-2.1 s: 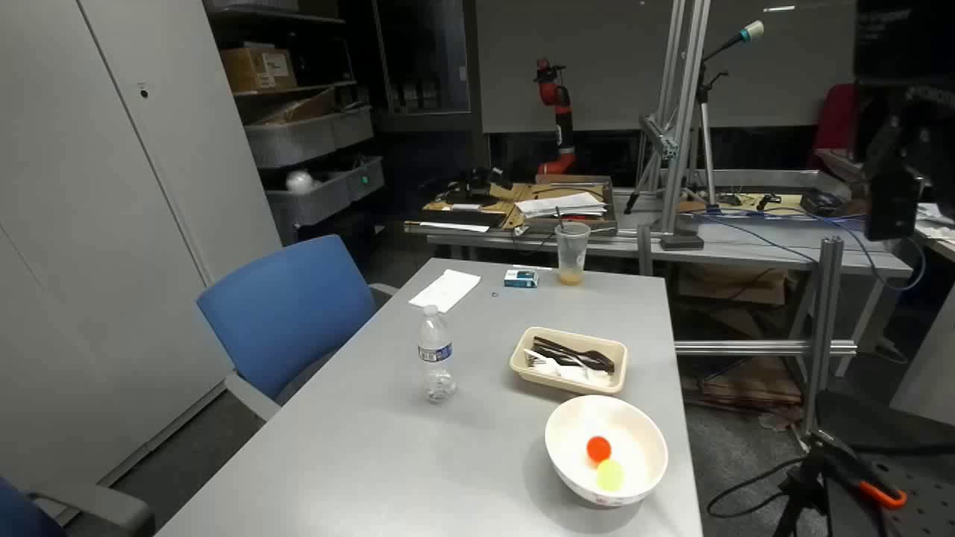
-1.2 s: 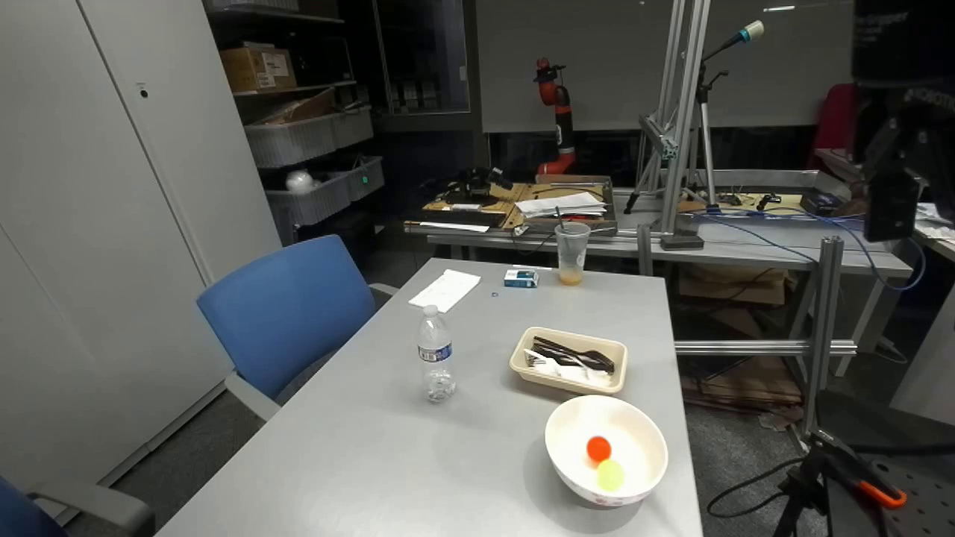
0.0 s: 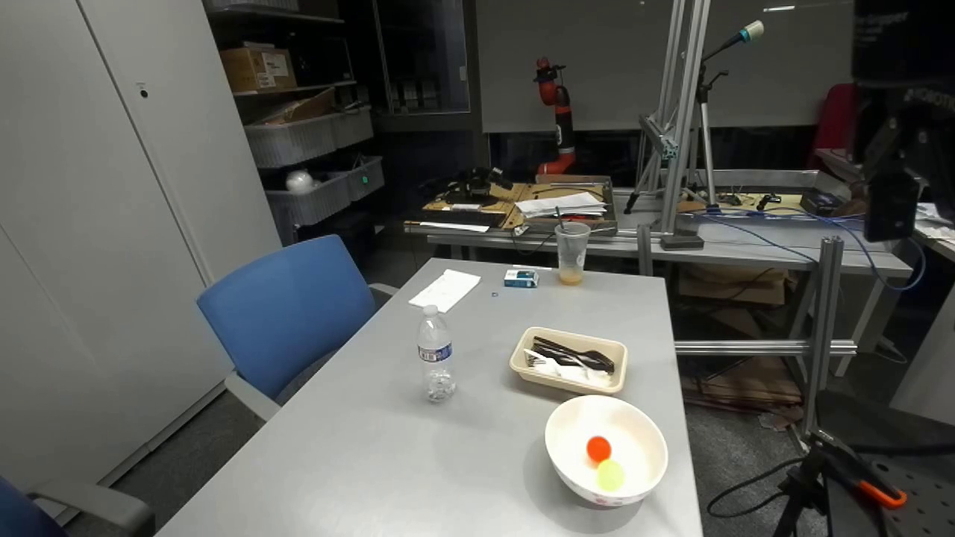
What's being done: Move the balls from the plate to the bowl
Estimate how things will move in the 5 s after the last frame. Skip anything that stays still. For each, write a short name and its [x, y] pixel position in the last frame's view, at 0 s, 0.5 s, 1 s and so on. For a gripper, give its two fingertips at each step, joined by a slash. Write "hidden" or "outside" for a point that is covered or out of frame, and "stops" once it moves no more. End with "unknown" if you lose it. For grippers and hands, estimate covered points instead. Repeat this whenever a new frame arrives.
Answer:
gripper: [884, 232]/outside [884, 232]/outside [851, 234]/[925, 317] [676, 278]/[685, 355] [604, 350]/[589, 429] [602, 352]/[586, 432] [582, 383]/[563, 463] [563, 409]/[541, 488] [561, 408]/[538, 486] [562, 422]/[539, 502] [539, 465]/outside

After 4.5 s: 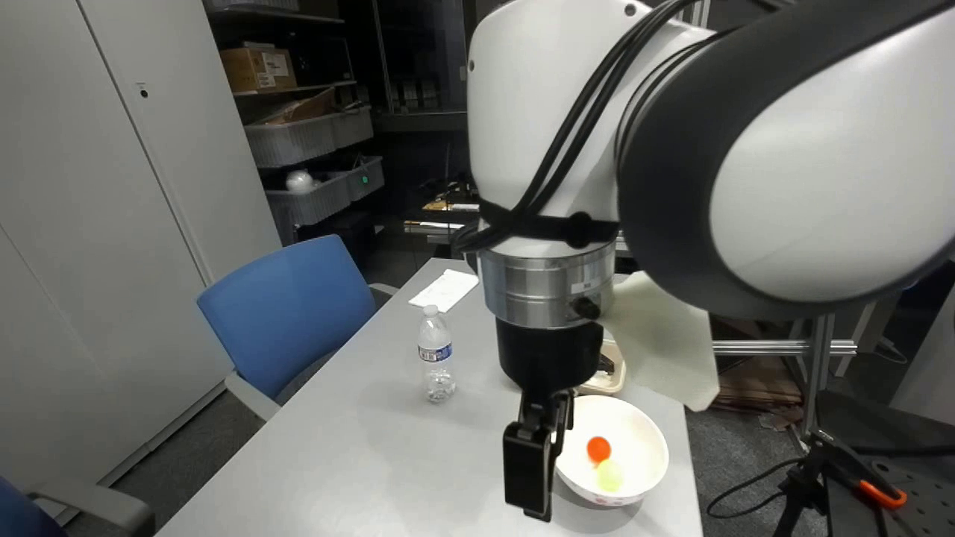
gripper: [561, 424]/[539, 505] [537, 468]/outside [506, 520]/outside outside outside outside outside outside outside outside outside

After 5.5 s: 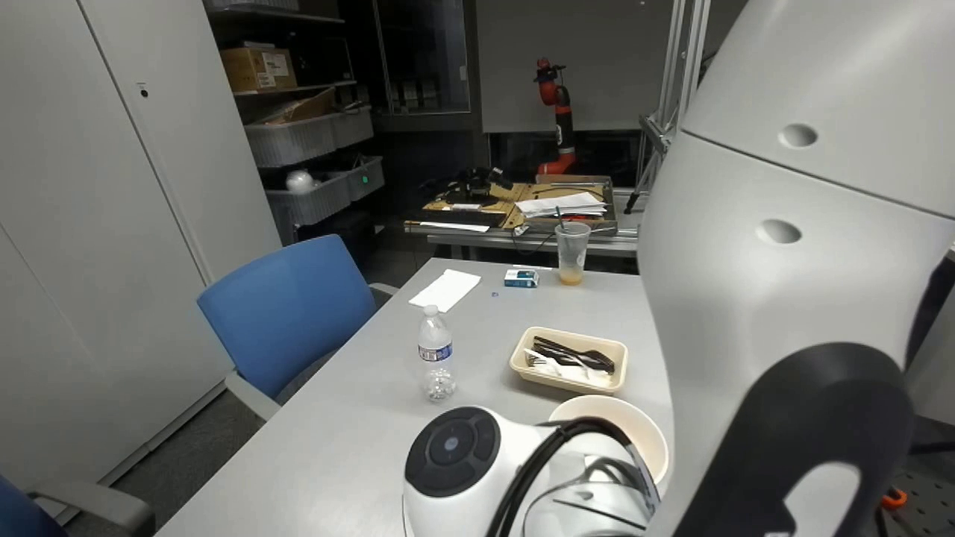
green ball: hidden hidden hidden [601, 510] [603, 509] [603, 473] [596, 430] [585, 425] [579, 431] [584, 441] [589, 452]
red ball: hidden hidden hidden hidden hidden hidden [598, 449] [598, 449] [598, 449] [609, 459] [620, 467]
gripper: outside outside outside [603, 513]/outside [610, 499]/[596, 529] [609, 472]/[594, 496] [610, 425]/[592, 442] [594, 426]/[575, 441] [591, 431]/[571, 445] [599, 426]/[561, 452] [602, 423]/[558, 453]

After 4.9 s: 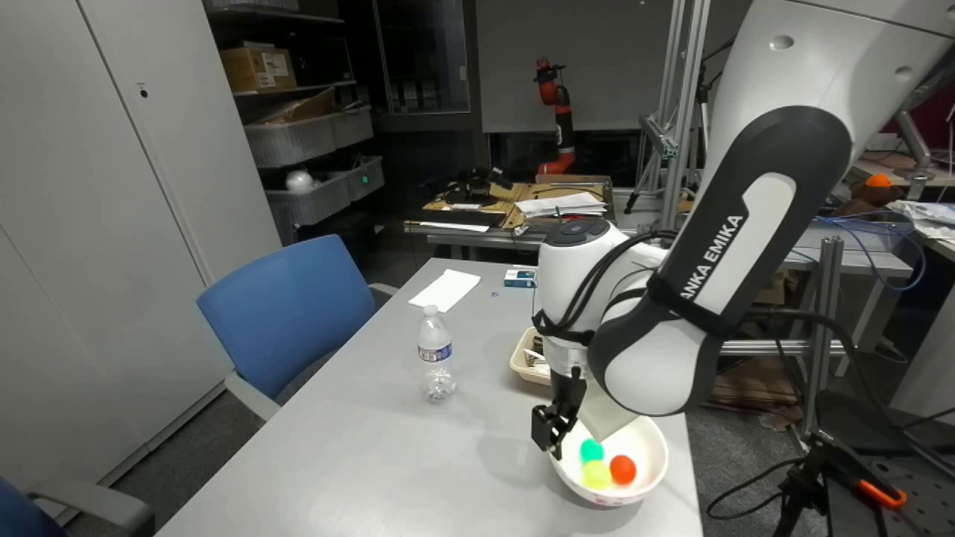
red ball: [622, 470] [613, 458] [611, 453] [613, 458] hidden hidden hidden hidden hidden hidden hidden
gripper: [602, 423]/[558, 453] [608, 429]/[565, 461] [618, 434]/[574, 468] [611, 439]/[569, 477] [594, 464]/[556, 513] [584, 514]/outside outside outside outside outside outside

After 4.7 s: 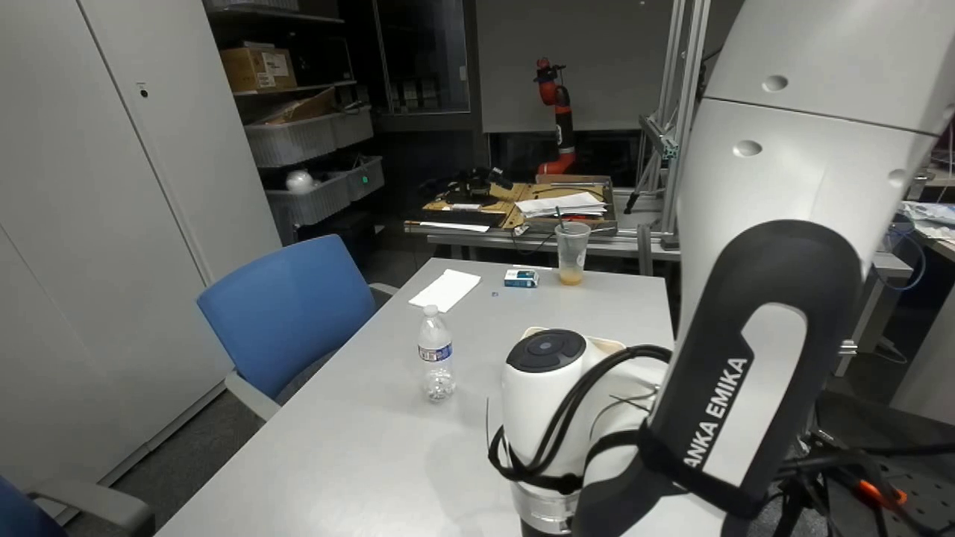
purple ball: hidden hidden hidden [547, 499] [564, 451] [583, 429] [604, 440] [614, 451] [614, 457] stops
gripper: outside outside outside [557, 489]/[543, 515] [569, 435]/[553, 455] [593, 425]/[577, 442] [614, 436]/[598, 453] [628, 430]/[593, 465] [626, 427]/[590, 463] [618, 411]/[580, 446] [626, 402]/[588, 440]

